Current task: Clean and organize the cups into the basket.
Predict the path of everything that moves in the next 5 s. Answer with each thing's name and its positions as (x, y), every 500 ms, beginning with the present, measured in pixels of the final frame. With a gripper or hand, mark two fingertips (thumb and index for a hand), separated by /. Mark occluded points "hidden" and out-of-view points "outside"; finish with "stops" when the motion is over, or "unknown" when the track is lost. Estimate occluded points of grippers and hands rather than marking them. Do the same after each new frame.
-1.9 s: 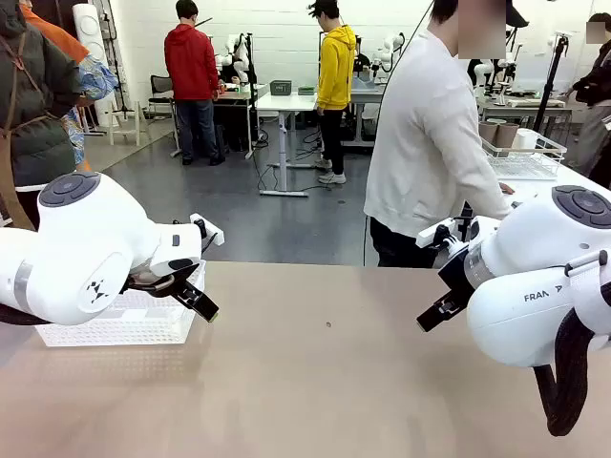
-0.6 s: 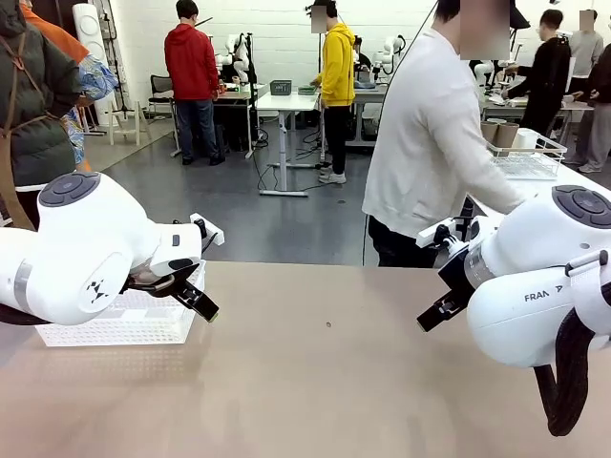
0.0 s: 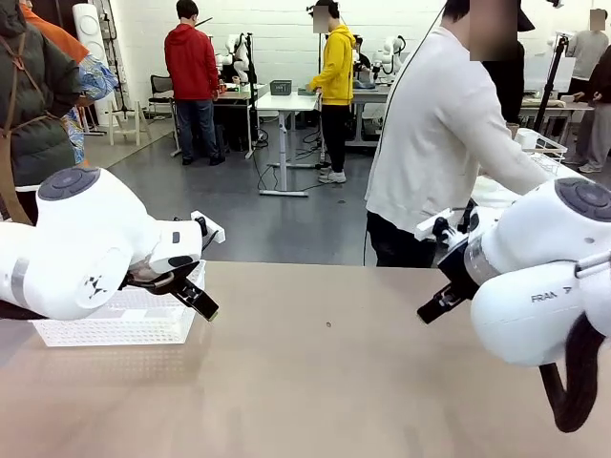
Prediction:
brown cup: hidden hidden hidden hidden (493, 109) (499, 90) (518, 106) (532, 119) (537, 126) stops
blue towel: hidden hidden (511, 124) (515, 126) (519, 127) (525, 123) (526, 130) (523, 144) (525, 152) stops
hand on the left: (563, 194)/(574, 201) (526, 175)/(536, 182) (511, 149)/(522, 149) (514, 133)/(526, 130) (515, 132)/(526, 131) (515, 125)/(525, 121) (510, 113)/(521, 108) (528, 130)/(540, 132) (536, 136)/(549, 142) (535, 135)/(548, 141) (532, 139)/(545, 145)
hand on the right: outside (511, 122)/(523, 117) (518, 111)/(530, 105) outside outside (491, 78)/(502, 73) (510, 98)/(525, 89) (518, 114)/(532, 107) (522, 122)/(535, 114) (523, 122)/(538, 113) (519, 124)/(532, 115)
robot's left gripper: (210, 316)/(181, 293) (163, 302)/(135, 271) (144, 256)/(111, 223) (147, 253)/(118, 231) (71, 187)/(87, 211) outside outside outside stops
robot's right gripper: (454, 289)/(421, 312) (491, 242)/(449, 271) (542, 270)/(493, 308) (528, 259)/(483, 287) (560, 240)/(561, 236) outside outside outside stops

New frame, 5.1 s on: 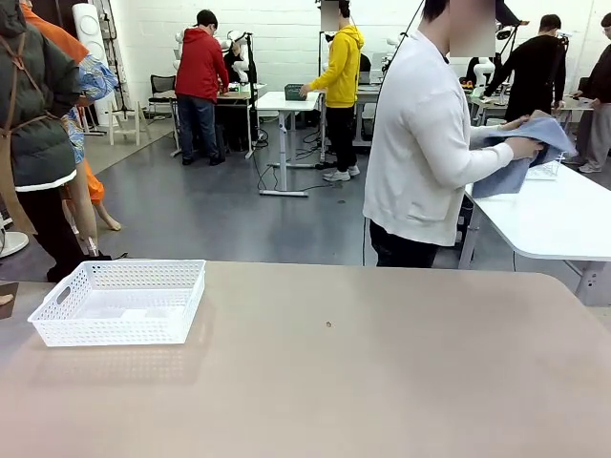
brown cup: (534, 128) (519, 120) (498, 126) (500, 131) (499, 127) (518, 118) (522, 130) (528, 136) (492, 231) (475, 338) (478, 343)
blue towel: (524, 153) (535, 129) (511, 150) (509, 150) (517, 144) (531, 142) (530, 163) (539, 207) stops
hand on the left: (532, 140)/(544, 146) (535, 131)/(547, 131) (499, 124)/(495, 128) (503, 131)/(511, 133) (508, 128)/(517, 128) (527, 123)/(538, 123) (524, 132)/(536, 133) (522, 150)/(536, 151) (476, 238)/(493, 256) (453, 341)/(453, 368) (478, 290)/(474, 312)
hand on the right: (517, 125)/(530, 116) (499, 116)/(515, 107) (497, 117)/(512, 114) (499, 121)/(513, 118) (491, 123)/(503, 120) (490, 133)/(499, 126) (495, 137)/(505, 130) (505, 143)/(516, 135) (539, 180)/(568, 185) (526, 193)/(553, 191) (522, 192)/(545, 187)

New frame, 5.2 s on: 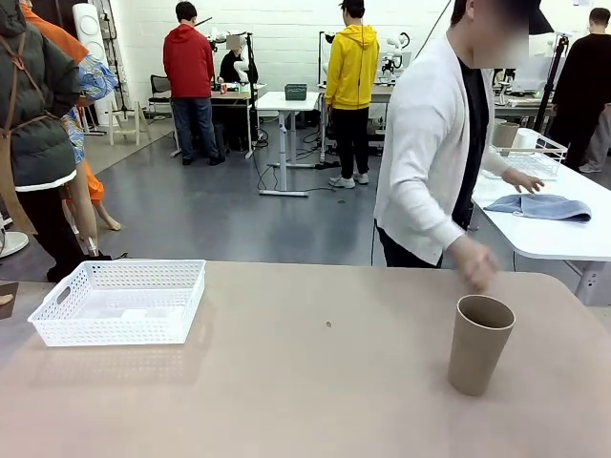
blue towel: (539, 207) (539, 207) (528, 201) (515, 171) (510, 153) (508, 151) (516, 147) (521, 140) (525, 132) (528, 126) (530, 130)
pale green cup: (495, 133) (495, 133) (495, 133) hidden hidden (495, 133) (495, 132) (494, 118) (507, 103) (530, 108) (534, 111)
hand on the left: (488, 270)/(482, 289) (549, 208)/(553, 219) (553, 196)/(558, 205) (543, 165)/(550, 171) (525, 151)/(534, 152) (502, 152)/(512, 148) (513, 148)/(524, 147) (519, 143)/(531, 143) (525, 133)/(536, 132) (528, 124)/(539, 123) (529, 129)/(540, 130)
hand on the right: (520, 192)/(542, 185) (485, 195)/(502, 195) outside (494, 120)/(507, 109) (500, 125)/(516, 121) (511, 134)/(531, 142) (503, 122)/(516, 121) (493, 106)/(504, 101) (492, 103)/(503, 96) (494, 132)/(507, 123) (499, 130)/(513, 120)
robot's left gripper: outside (34, 185)/outside (86, 219)/(32, 227) (81, 246)/(34, 246) (78, 246)/(29, 248) (66, 246)/(19, 246) (66, 245)/(19, 246) (66, 245)/(19, 246) (66, 245)/(19, 247) (66, 247)/(20, 247) (72, 253)/(27, 253)
robot's right gripper: outside outside outside outside (596, 301)/(600, 310) (549, 300)/(552, 330) (538, 301)/(535, 331) (539, 301)/(536, 331) (537, 302)/(535, 333) (515, 320)/(528, 356) (498, 312)/(514, 345)

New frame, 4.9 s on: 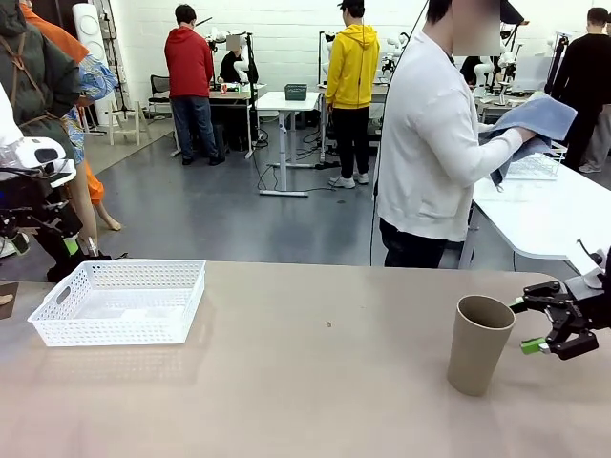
brown cup: (479, 344) (477, 344) (477, 344) (476, 344) (475, 344) (471, 345) (468, 345) stops
blue towel: (529, 129) (537, 135) (532, 140) (528, 145) (524, 150) (525, 153) (525, 151) (524, 149) (516, 144) (508, 148) (503, 152)
pale green cup: (533, 110) (537, 114) (539, 117) (540, 120) (541, 123) (541, 127) (535, 125) (529, 125) (513, 125) (501, 125) (498, 129)
hand on the left: (528, 128)/(538, 129) (534, 132)/(545, 134) (532, 135)/(543, 138) (530, 139)/(541, 142) (528, 143)/(538, 147) (532, 142)/(545, 146) (529, 142)/(542, 144) (523, 145)/(533, 148) (522, 133)/(529, 134) (509, 126)/(516, 127) (498, 133)/(506, 135)
hand on the right: (496, 131)/(511, 121) (511, 128)/(524, 116) (513, 127)/(526, 115) (515, 126)/(529, 114) (517, 125)/(531, 114) (520, 127)/(536, 117) (516, 126)/(530, 114) (512, 126)/(525, 112) (500, 122)/(514, 113) (500, 121)/(515, 117) (506, 126)/(521, 124)
robot's left gripper: (70, 251)/(25, 251) (74, 256)/(30, 256) (77, 257)/(33, 257) (80, 258)/(36, 258) (82, 259)/(38, 259) (86, 265)/(43, 266) (91, 270)/(49, 270) (93, 281)/(51, 280) (94, 285)/(52, 283) (89, 282)/(47, 281) (83, 282)/(40, 281)
robot's right gripper: (504, 313)/(519, 347) (477, 319)/(496, 350) (475, 330)/(500, 362) (472, 333)/(499, 366) (460, 336)/(488, 369) (445, 340)/(474, 373) (438, 345)/(468, 377) (434, 348)/(464, 381) stops

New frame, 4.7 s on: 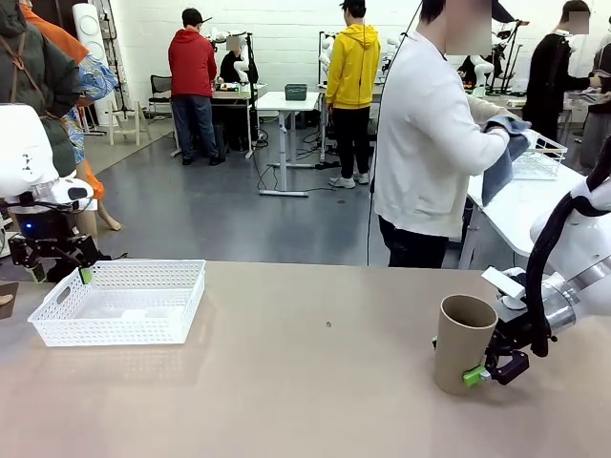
brown cup: (464, 344) (464, 344) (464, 344) (464, 344) (464, 344) (463, 343) (460, 342) (460, 342) (460, 342) (461, 336) (482, 290)
white plastic basket: (122, 303) (122, 303) (122, 303) (122, 303) (122, 303) (124, 303) (128, 304) (134, 304) (134, 304) (141, 306) (165, 317)
blue towel: (506, 153) (500, 151) (502, 158) (505, 162) (508, 167) (508, 171) (509, 172) (508, 175) (506, 170) (506, 172) (503, 167)
pale green cup: (499, 126) (497, 132) (496, 138) (498, 143) (500, 146) (501, 147) (501, 149) (502, 153) (500, 152) (501, 151) (504, 141)
hand on the left: (499, 128)/(507, 130) (496, 136)/(505, 138) (500, 141)/(510, 144) (506, 142)/(515, 145) (511, 144)/(520, 147) (515, 149)/(523, 153) (516, 151)/(524, 156) (515, 156)/(524, 160) (513, 151)/(521, 156) (515, 149)/(523, 154) (508, 138)/(516, 138)
hand on the right: (505, 122)/(521, 120) (506, 129)/(521, 127) (502, 135)/(516, 134) (503, 137)/(517, 134) (503, 139)/(518, 135) (502, 140)/(520, 136) (502, 143)/(522, 138) (502, 146)/(522, 142) (497, 146)/(516, 139) (497, 144)/(516, 138) (498, 135)/(511, 132)
robot's left gripper: (85, 282)/(42, 281) (85, 282)/(43, 281) (87, 281)/(46, 280) (91, 280)/(51, 279) (96, 276)/(58, 275) (87, 281)/(77, 281) (82, 280)/(79, 280) (83, 280)/(78, 279) (83, 279)/(79, 279) (86, 279)/(81, 279) (110, 286)/(105, 286)
robot's right gripper: (433, 346)/(461, 378) (433, 345)/(461, 378) (433, 345)/(461, 378) (433, 346)/(461, 379) (433, 346)/(461, 379) (434, 358)/(447, 373) (434, 357)/(448, 373) (432, 350)/(455, 378) (437, 364)/(440, 368) (433, 344)/(454, 371) (455, 297)/(467, 324)

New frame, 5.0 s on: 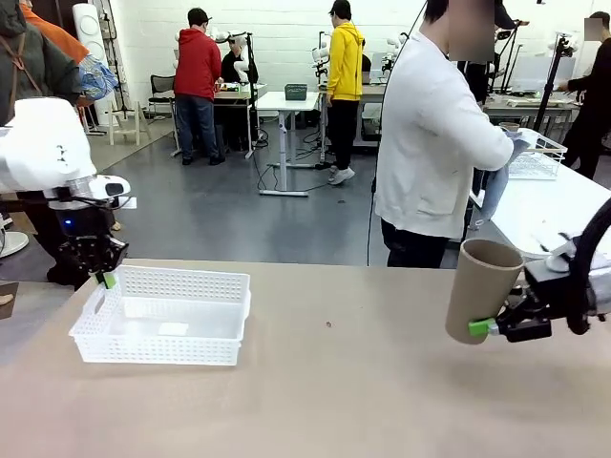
brown cup: (482, 290) (506, 257) (530, 224) (544, 202) (553, 187) (556, 185) (502, 179) (436, 171) (383, 165) stops
white plastic basket: (165, 317) (208, 318) (251, 320) (277, 320) (293, 320) stops
blue towel: (503, 167) (515, 146) (526, 124) (530, 130) (532, 135) (529, 140) (528, 148) (531, 157) (532, 164) (517, 172) (515, 172)
pale green cup: (504, 141) (514, 124) (524, 107) (537, 109) (545, 111) (546, 117) hidden hidden hidden hidden hidden
hand on the left: (508, 138)/(516, 138) (515, 133)/(525, 133) (522, 128)/(533, 127) (525, 130)/(536, 130) (528, 132)/(539, 132) (528, 134)/(540, 134) (528, 141)/(539, 142) (528, 147)/(539, 150) (527, 153)/(539, 157) (516, 155)/(526, 157) (520, 150)/(530, 153)
hand on the right: (498, 135)/(511, 132) (495, 131)/(509, 122) (493, 127)/(507, 112) (512, 119)/(527, 101) (523, 115)/(538, 97) (524, 123)/(539, 106) outside outside outside outside outside
robot's left gripper: (110, 286)/(105, 286) (151, 284)/(145, 284) (187, 292)/(182, 292) (220, 286)/(214, 285) (233, 286)/(228, 286) stops
robot's right gripper: (455, 297)/(467, 324) (477, 271)/(486, 299) (493, 236)/(500, 265) (503, 211)/(509, 239) (516, 200)/(520, 226) (517, 200)/(521, 225) (441, 187)/(438, 218) (399, 176)/(392, 207) stops

